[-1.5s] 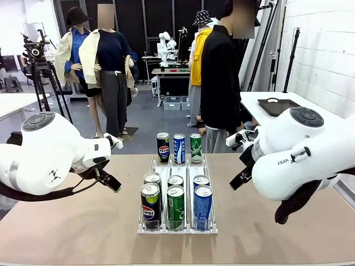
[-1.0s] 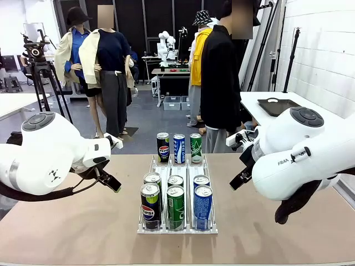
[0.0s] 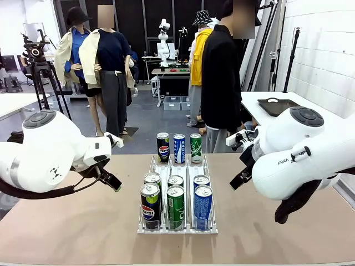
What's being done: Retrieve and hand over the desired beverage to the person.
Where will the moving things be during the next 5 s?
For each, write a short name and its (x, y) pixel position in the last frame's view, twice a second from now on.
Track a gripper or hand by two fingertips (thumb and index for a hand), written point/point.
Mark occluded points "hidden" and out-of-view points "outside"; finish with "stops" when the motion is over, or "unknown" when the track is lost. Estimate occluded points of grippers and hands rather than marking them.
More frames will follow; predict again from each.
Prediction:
dark rectangular serving tray: (281, 108) (281, 108) (281, 108) (281, 106) (275, 99) (244, 94) (208, 100) (196, 111) (184, 121) (182, 123) (180, 125)
hand on the left: outside outside outside (291, 104)/(289, 111) (271, 99)/(267, 106) (224, 88)/(220, 99) (183, 92)/(177, 105) (170, 104)/(162, 115) (157, 116)/(148, 125) (153, 118)/(145, 126) (150, 120)/(143, 127)
hand on the right: outside outside outside outside (274, 82)/(274, 89) (260, 78)/(263, 87) (236, 87)/(240, 97) (225, 100)/(231, 109) (214, 114)/(221, 122) (213, 115)/(220, 123) (212, 116)/(219, 125)
robot's left gripper: (118, 189)/(101, 179) (122, 165)/(104, 161) (110, 131)/(97, 137) (72, 114)/(66, 126) (42, 111)/(37, 125) (37, 115)/(33, 128) (37, 115)/(34, 128) (28, 118)/(27, 134) (2, 114)/(9, 135) stops
robot's right gripper: (250, 175)/(233, 187) (252, 158)/(233, 166) (251, 139)/(236, 136) (282, 134)/(279, 122) (318, 133)/(322, 117) (326, 138)/(330, 123) (326, 137)/(330, 122) (328, 138)/(333, 122) (340, 136)/(348, 118) stops

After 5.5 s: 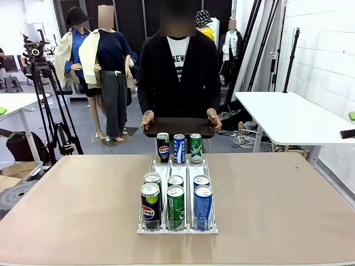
green soda can: (196, 149) (196, 149) (197, 145) (199, 124) (200, 98) (200, 94) (199, 96) (199, 98) (199, 101) (199, 133) (198, 139)
hand on the right: (215, 119)/(219, 129) (192, 141)/(206, 146) (190, 143)/(204, 143) (191, 122)/(205, 121) (192, 98)/(207, 95) (192, 94)/(206, 90) (191, 96)/(206, 91) (190, 98)/(205, 93) (191, 101)/(205, 96) (192, 132)/(206, 127) (200, 130)/(210, 131)

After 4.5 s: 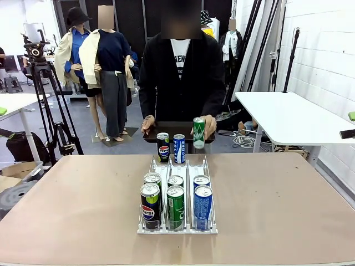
green soda can: (199, 133) (198, 139) (197, 145) (196, 148) stops
hand on the right: (192, 132)/(206, 127) (200, 130)/(210, 131) (208, 127)/(214, 134) (212, 125)/(216, 136) (211, 124)/(214, 134) (210, 122)/(212, 132) (213, 122)/(216, 131) stops
robot's left gripper: (5, 114)/(12, 135) (5, 114)/(12, 135) (5, 114)/(12, 135) (5, 114)/(12, 135) (5, 114)/(12, 135) (5, 114)/(12, 135) (18, 107)/(23, 128) (40, 94)/(42, 115) (79, 98)/(74, 116) (109, 112)/(98, 123) (138, 120)/(122, 125)

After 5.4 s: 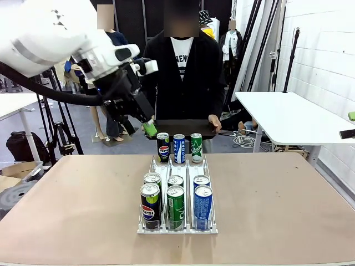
robot's left gripper: (152, 134)/(133, 134) (168, 153)/(149, 148) (180, 169)/(160, 160) (185, 174)/(165, 163) (189, 177)/(169, 165) (189, 177)/(168, 165) (191, 178)/(169, 166) (192, 182)/(169, 170) (190, 187)/(167, 175) (190, 193)/(165, 182) (188, 197)/(164, 187)

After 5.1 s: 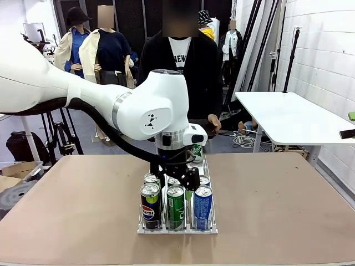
green soda can: (176, 208) (176, 208) (176, 208) (176, 208) (177, 208) (177, 207) (176, 202) (175, 194) (174, 163) (164, 135) (115, 125)
green soda can: (176, 196) (176, 196) (176, 196) (176, 196) hidden hidden hidden hidden (176, 201) (175, 208) (175, 208)
robot's left gripper: (188, 198)/(164, 187) (190, 202)/(166, 192) (190, 204)/(166, 194) (189, 205)/(167, 196) (185, 205)/(169, 198) (184, 204)/(170, 198) (184, 204)/(169, 198) (183, 193)/(168, 187) (184, 157)/(168, 152) (176, 132)/(160, 128) (121, 107)/(103, 105)

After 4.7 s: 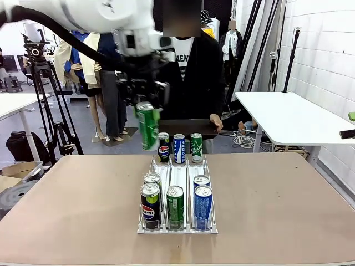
dark rectangular serving tray: (182, 129) (182, 129) (182, 129) (182, 129) (182, 129) (182, 125) (182, 114) (183, 122) (181, 137) (179, 151) (177, 153)
green soda can: (148, 126) (94, 125) (62, 122) (51, 121) (52, 121) (52, 121) (52, 121) (52, 121) (52, 121) (54, 120) (67, 110)
hand on the left: (146, 126)/(146, 131) (146, 126)/(146, 131) (146, 126)/(146, 131) (146, 126)/(146, 131) (147, 125)/(146, 131) (147, 121)/(145, 127) (145, 107)/(140, 115) (139, 113)/(131, 123) (128, 127)/(121, 139) (116, 142)/(115, 149) (116, 143)/(114, 150)
hand on the right: (217, 122)/(220, 131) (217, 122)/(220, 131) (217, 122)/(220, 131) (217, 122)/(220, 131) (217, 122)/(220, 130) (217, 117)/(220, 126) (221, 105)/(226, 115) (230, 111)/(236, 122) (236, 124)/(243, 136) (240, 140)/(246, 147) (239, 142)/(245, 149)
robot's left gripper: (159, 121)/(142, 118) (96, 109)/(77, 107) (65, 113)/(45, 113) (58, 111)/(39, 111) (59, 112)/(40, 112) (59, 112)/(40, 112) (59, 112)/(40, 112) (59, 112)/(40, 112) (59, 112)/(40, 112) (59, 112)/(40, 112) (72, 102)/(54, 103)

